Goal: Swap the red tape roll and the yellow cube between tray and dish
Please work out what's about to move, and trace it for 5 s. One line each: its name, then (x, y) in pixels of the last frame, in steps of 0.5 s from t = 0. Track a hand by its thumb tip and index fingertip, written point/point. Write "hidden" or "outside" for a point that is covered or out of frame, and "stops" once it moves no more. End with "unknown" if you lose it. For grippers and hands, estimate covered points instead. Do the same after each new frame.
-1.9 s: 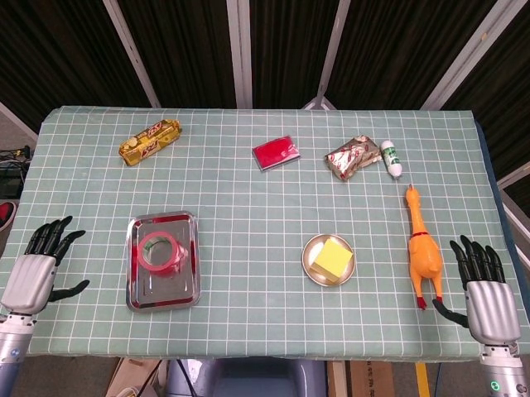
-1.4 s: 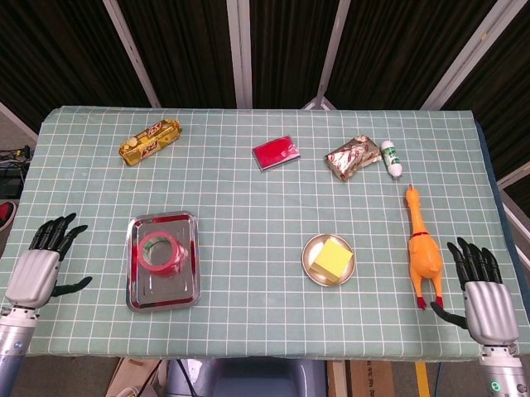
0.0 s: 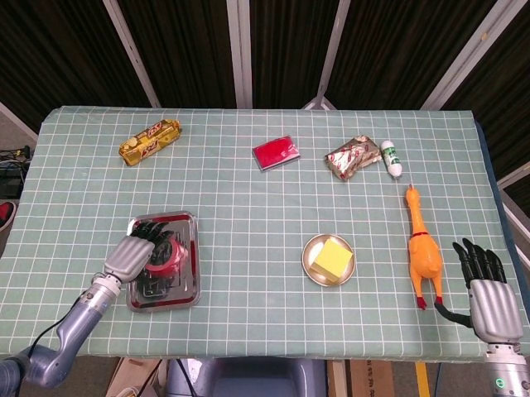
red tape roll: (158, 252) (159, 252) (173, 245) (219, 223) (241, 223) (247, 226) stops
yellow cube: (332, 260) (332, 260) (332, 260) (332, 260) (332, 260) (332, 260) (332, 260) (332, 260) (331, 260) (328, 260) (310, 261)
left robot hand: (157, 273)/(172, 232) (161, 272)/(177, 234) (169, 265)/(188, 229) (219, 243)/(234, 205) (239, 241)/(257, 202) (182, 250)/(191, 205) (95, 267)/(89, 215) (89, 280)/(84, 229) (89, 281)/(84, 230) (89, 281)/(82, 229) (86, 279)/(78, 227)
right robot hand: (435, 303)/(454, 243) (434, 303)/(452, 243) (433, 302)/(454, 242) (434, 301)/(454, 241) (434, 302)/(455, 242) (409, 305)/(420, 245) (360, 305)/(353, 244) (322, 291)/(306, 235) (321, 283)/(307, 237) (321, 276)/(310, 241) (306, 277)/(296, 246)

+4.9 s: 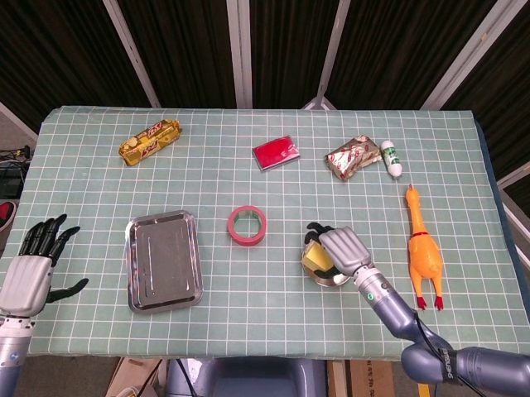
red tape roll: (247, 226) (247, 226) (247, 226) (247, 226) (247, 226) (247, 226) (248, 225) (262, 221) (294, 224) (326, 247) (334, 257)
yellow cube: (320, 256) (273, 280) (266, 286) stops
left robot hand: (88, 280)/(79, 227) (81, 276)/(70, 225) (76, 273)/(65, 222) (75, 272)/(64, 222) (75, 266)/(63, 216) (72, 263)/(59, 214) (69, 263)/(55, 213) (66, 261)/(50, 212) (64, 261)/(48, 212) (67, 264)/(51, 215) (69, 265)/(54, 216)
right robot hand: (316, 272)/(306, 241) (270, 297)/(258, 265) (261, 307)/(241, 257) (267, 289)/(249, 231) (269, 255)/(259, 200) (257, 251)/(249, 201) (252, 250)/(246, 203) (265, 242)/(262, 198) (296, 246)/(293, 200) (330, 269)/(325, 224) (340, 278)/(333, 234)

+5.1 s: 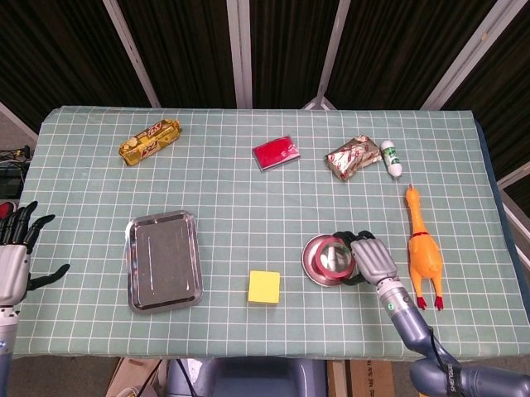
yellow cube: (264, 287) (264, 287) (264, 287) (264, 287) (264, 287) (264, 287) (262, 283) (238, 267) (171, 254) (158, 260) (157, 260)
left robot hand: (69, 265)/(55, 216) (92, 267)/(87, 218) (164, 279)/(186, 229) (209, 294)/(243, 254) (238, 308)/(274, 272) (251, 313)/(286, 281) (253, 307)/(283, 280) (236, 285)/(256, 262) (170, 271)/(188, 245) (147, 279)/(162, 247) (118, 270)/(126, 228)
right robot hand: (341, 280)/(334, 235) (367, 281)/(363, 224) (418, 294)/(429, 234) (431, 302)/(452, 244) (437, 300)/(463, 242) (439, 300)/(465, 242) (439, 300)/(466, 242) (436, 299)/(465, 242) (429, 301)/(455, 244) (430, 300)/(456, 242) (430, 304)/(443, 243)

